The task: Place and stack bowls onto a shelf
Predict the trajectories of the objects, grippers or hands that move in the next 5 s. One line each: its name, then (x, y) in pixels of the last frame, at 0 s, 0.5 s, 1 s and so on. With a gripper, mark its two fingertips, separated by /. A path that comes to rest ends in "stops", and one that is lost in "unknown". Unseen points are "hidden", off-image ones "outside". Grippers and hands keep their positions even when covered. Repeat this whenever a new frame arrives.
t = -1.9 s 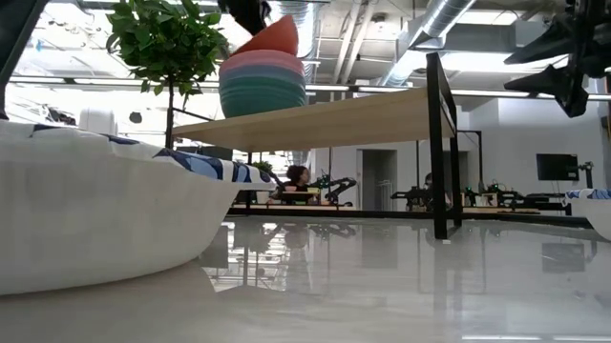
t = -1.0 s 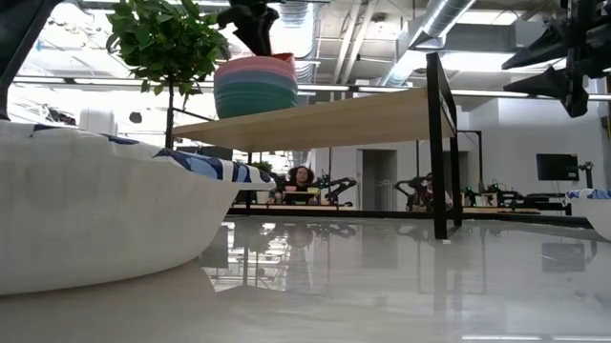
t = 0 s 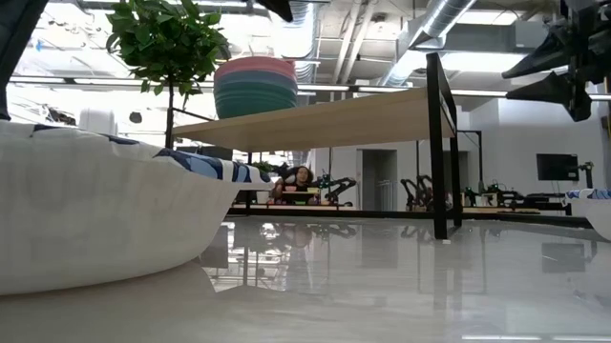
orange plastic bowl: (256, 78) (256, 78) (256, 78) (252, 73) (248, 68) (248, 68) (249, 69) stops
robot's left gripper: (291, 20)/(291, 20) (298, 26)/(298, 26) (291, 44)/(291, 44) (278, 75)/(278, 75) (284, 40)/(284, 40) (253, 10)/(253, 10) (240, 44)/(240, 44) (248, 25)/(248, 25) outside (119, 83)/(98, 58) (84, 173)/(34, 165)

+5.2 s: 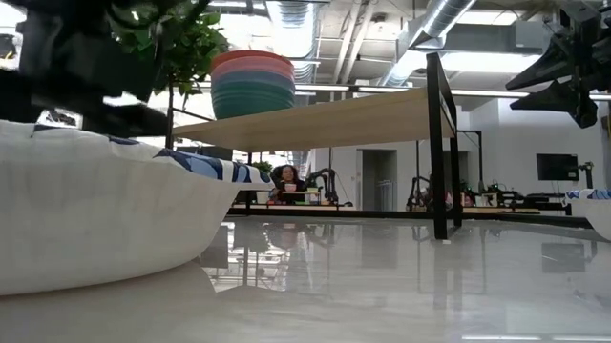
blue-patterned white paper bowl: (72, 204) (91, 204) (107, 203) (132, 200) stops
blue-patterned white paper bowl: hidden hidden hidden (94, 60) (339, 2) (356, 3) (356, 1) (359, 5) (374, 32) (373, 66) (374, 75)
robot's left gripper: (74, 204)/(18, 202) (55, 215)/(36, 214) (32, 189)/(31, 189) (146, 58)/(146, 58) (302, 12)/(302, 12) (316, 12)/(316, 12) outside outside (330, 56)/(330, 56) (323, 82)/(324, 82) (321, 84)/(321, 84)

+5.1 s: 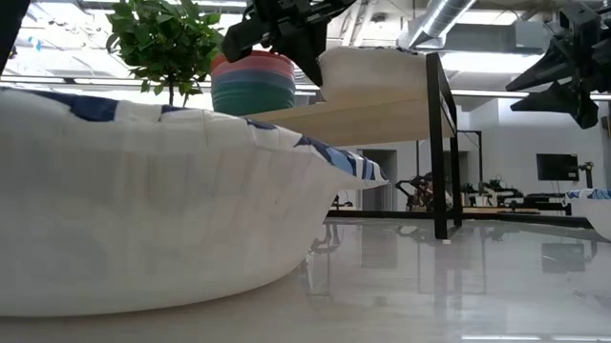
blue-patterned white paper bowl: (374, 75) (380, 72) (376, 80) (371, 87) stops
blue-patterned white paper bowl: (603, 213) (603, 213) (603, 213) (603, 213) (603, 213) (603, 213) (603, 213) (603, 213) (605, 211) (607, 207) (599, 186)
robot's left gripper: (323, 83)/(324, 83) (331, 78)/(331, 78) (331, 78)/(331, 77) (322, 83)/(340, 71) (294, 61)/(325, 41) (288, 47)/(318, 22) (273, 29)/(300, 2) (256, 4)/outside outside (253, 1)/outside (255, 1)/outside
robot's right gripper: (508, 87)/(512, 108) (508, 87)/(512, 108) (508, 87)/(512, 108) (508, 87)/(512, 108) (511, 91)/(515, 113) (528, 133)/(535, 151) (583, 147)/(573, 152) (597, 168)/(577, 171) outside/(592, 195) outside (597, 171)/(596, 171)

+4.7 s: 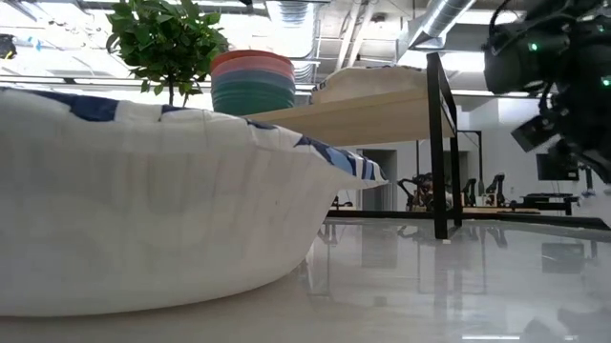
blue-patterned white paper bowl: (608, 206) (592, 138) (558, 39) (496, 5) (447, 15) (414, 23) (382, 30) (376, 23) (375, 20) (384, 14) (390, 17)
robot's left gripper: (253, 1)/outside outside outside outside outside outside outside (313, 6)/outside (322, 2)/outside outside outside
robot's right gripper: outside (592, 136)/(590, 137) (556, 34)/(555, 37) (483, 5)/(483, 7) (442, 20)/(443, 22) (426, 11)/(427, 13) (410, 36)/(411, 37) (411, 25)/(412, 27) (405, 23)/(406, 25) (409, 23)/(411, 28) (431, 12)/(436, 29)

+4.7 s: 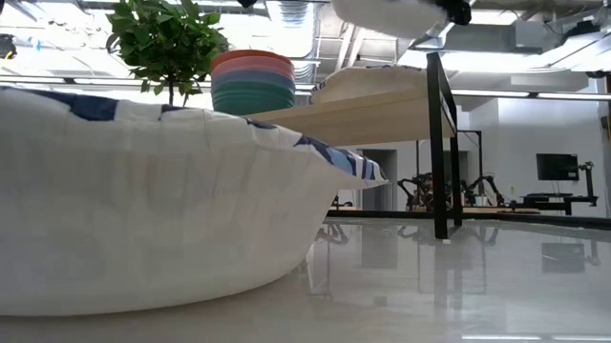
blue-patterned white paper bowl: (390, 10) (390, 21) (390, 33) (384, 49) (382, 65) (373, 74) (371, 76) stops
robot's left gripper: outside outside (335, 19)/(335, 19) (338, 49)/(338, 49) (333, 68)/(333, 67) (327, 72)/(340, 63) (320, 77)/(344, 62) (274, 47)/(299, 27) (190, 18)/outside outside (100, 4)/outside
robot's right gripper: (419, 27)/(423, 36) (439, 0)/(443, 19) outside/(450, 12) outside/(450, 12) outside/(451, 12) outside/(451, 12) (440, 2)/(444, 19) (434, 1)/(439, 19) outside outside/(476, 5) outside/(493, 13)

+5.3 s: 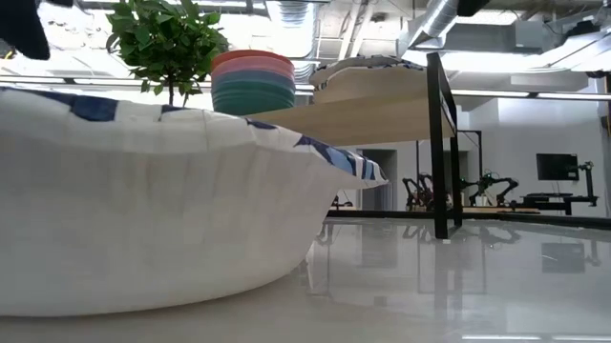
blue-patterned white paper bowl: (132, 200) (132, 200) (132, 200) (132, 200) (149, 152) (170, 91) hidden hidden hidden (378, 41) (384, 48)
robot's left gripper: (48, 53)/(66, 6) (23, 129)/(47, 90) (27, 169)/(50, 139) (25, 217)/(44, 190) (66, 209)/(68, 207) (105, 116)/(105, 116) outside outside (310, 2)/(310, 2) (336, 65)/(336, 65) (335, 68)/(336, 67)
robot's right gripper: outside/(471, 8) outside/(454, 12) outside/(448, 15) outside/(447, 17) outside/(460, 24) outside/(473, 26) outside outside outside outside outside

